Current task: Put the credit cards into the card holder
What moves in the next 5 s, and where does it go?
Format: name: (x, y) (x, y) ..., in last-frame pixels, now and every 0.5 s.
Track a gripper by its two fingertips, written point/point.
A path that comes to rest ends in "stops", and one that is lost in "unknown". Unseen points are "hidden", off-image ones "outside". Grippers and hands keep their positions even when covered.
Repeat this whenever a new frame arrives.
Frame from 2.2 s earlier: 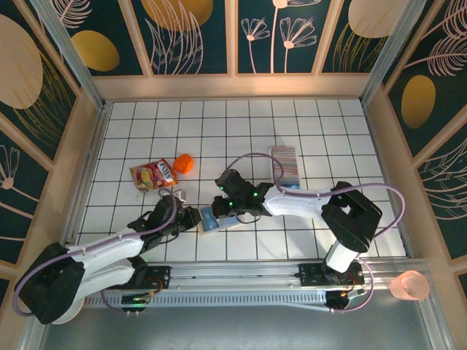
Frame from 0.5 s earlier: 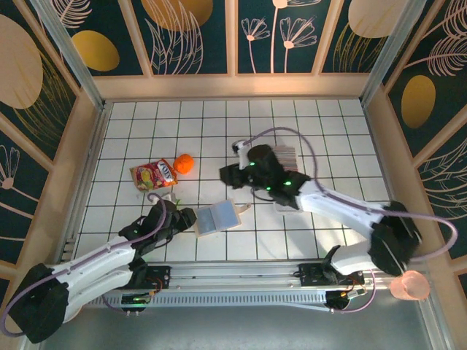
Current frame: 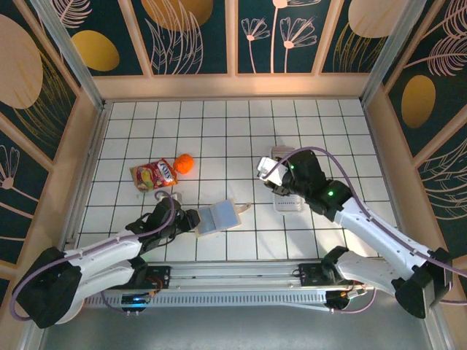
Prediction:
robot's left gripper: (190, 220)/(198, 217) (194, 217)/(201, 215) (202, 212)/(208, 210) (200, 206)/(207, 204) (199, 208)/(205, 207) (198, 210)/(204, 209) (198, 210)/(204, 209) (198, 210)/(204, 209) (198, 211)/(203, 210) (197, 213)/(203, 212) (198, 216)/(203, 216)
robot's right gripper: (266, 176)/(271, 165) (288, 184)/(289, 172) (290, 189)/(290, 173) (286, 190)/(285, 169) (285, 188)/(283, 168) (286, 186)/(284, 175) (286, 184)/(286, 178) (287, 182)/(287, 178) (287, 183)/(287, 182) (285, 190)/(285, 190) (277, 174)/(277, 174)

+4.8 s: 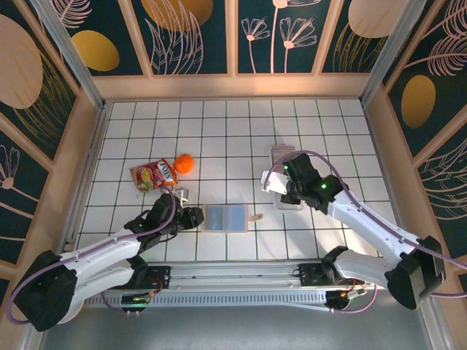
blue credit card: hidden (258, 182) (231, 214) (230, 217) (228, 217) (225, 218) (222, 219) stops
robot's right gripper: (282, 184)/(282, 184) (261, 181)/(261, 181) (235, 212)/(235, 212) (233, 214)/(233, 214) (232, 214)/(232, 214) (230, 216)/(230, 216) (226, 216)/(226, 216) stops

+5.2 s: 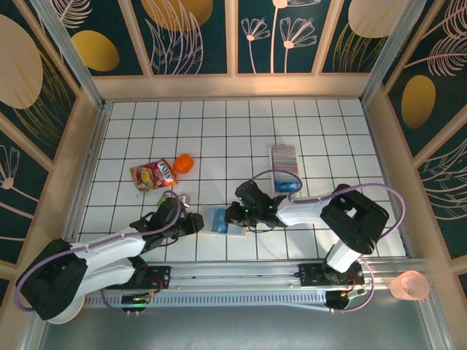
beige card holder: (223, 220) (222, 220) (221, 221) (220, 221) (220, 221) (220, 221) (221, 221) (221, 220) (225, 220) (229, 219) (234, 216)
blue credit card: (220, 221) (214, 219) (211, 220) (211, 220) (211, 220) (210, 220) (210, 220) (211, 220) (214, 221) (218, 219) (225, 214)
robot's left gripper: (197, 222)/(202, 221) (196, 222)/(200, 221) (196, 222)/(200, 221) (196, 221)/(200, 220) (195, 222)/(200, 220) (196, 222)/(201, 221) (196, 222)/(200, 221) (196, 222)/(201, 221) (200, 225)/(206, 223) (205, 220)/(210, 218) (214, 212)/(219, 210)
robot's right gripper: (226, 219)/(229, 219) (219, 217)/(221, 217) (215, 217)/(218, 218) (217, 218)/(223, 219) (224, 219)/(224, 219) (219, 218)/(219, 218) (213, 218)/(213, 218) (237, 205)/(244, 205) (259, 215)/(267, 217) (256, 216)/(261, 218) (254, 218)/(259, 219)

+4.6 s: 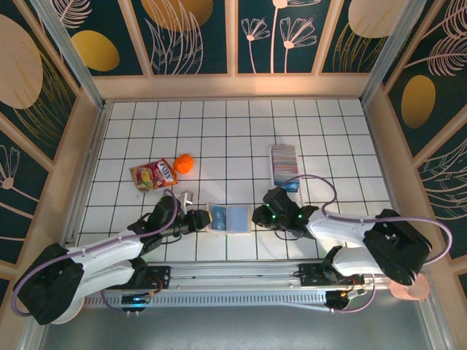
robot's left gripper: (206, 219)/(211, 217) (219, 210)/(223, 209) (239, 215)/(241, 215) (236, 218)/(236, 218) (232, 212)/(232, 212) (222, 220)/(222, 220) (226, 222)/(226, 222) (227, 223)/(227, 223) (227, 223)/(227, 223) (227, 217)/(227, 217) (231, 217)/(231, 217)
robot's right gripper: (255, 217)/(261, 219) (254, 218)/(259, 219) (253, 218)/(258, 219) (248, 214)/(255, 215) (250, 213)/(258, 215) (253, 213)/(260, 215) (257, 219)/(263, 221) (257, 219)/(260, 219) (255, 217)/(255, 217) (244, 214)/(244, 214) (242, 213)/(242, 213)

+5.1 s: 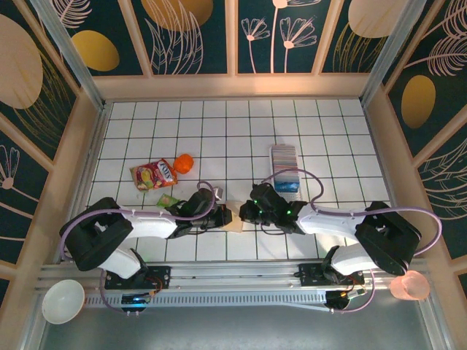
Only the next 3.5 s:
robot's left gripper: (231, 217)/(231, 217) (231, 217)/(231, 217) (230, 216)/(230, 216) (225, 217)/(225, 217) (210, 206)/(211, 206) (141, 166)/(165, 153) (106, 180)/(130, 164) (104, 184)/(129, 170)
robot's right gripper: (241, 213)/(241, 213) (236, 214)/(236, 214) (235, 214)/(235, 214) (233, 217)/(233, 217) (231, 215)/(235, 216) (245, 165)/(257, 166) (320, 151)/(342, 155) (320, 162)/(340, 166)

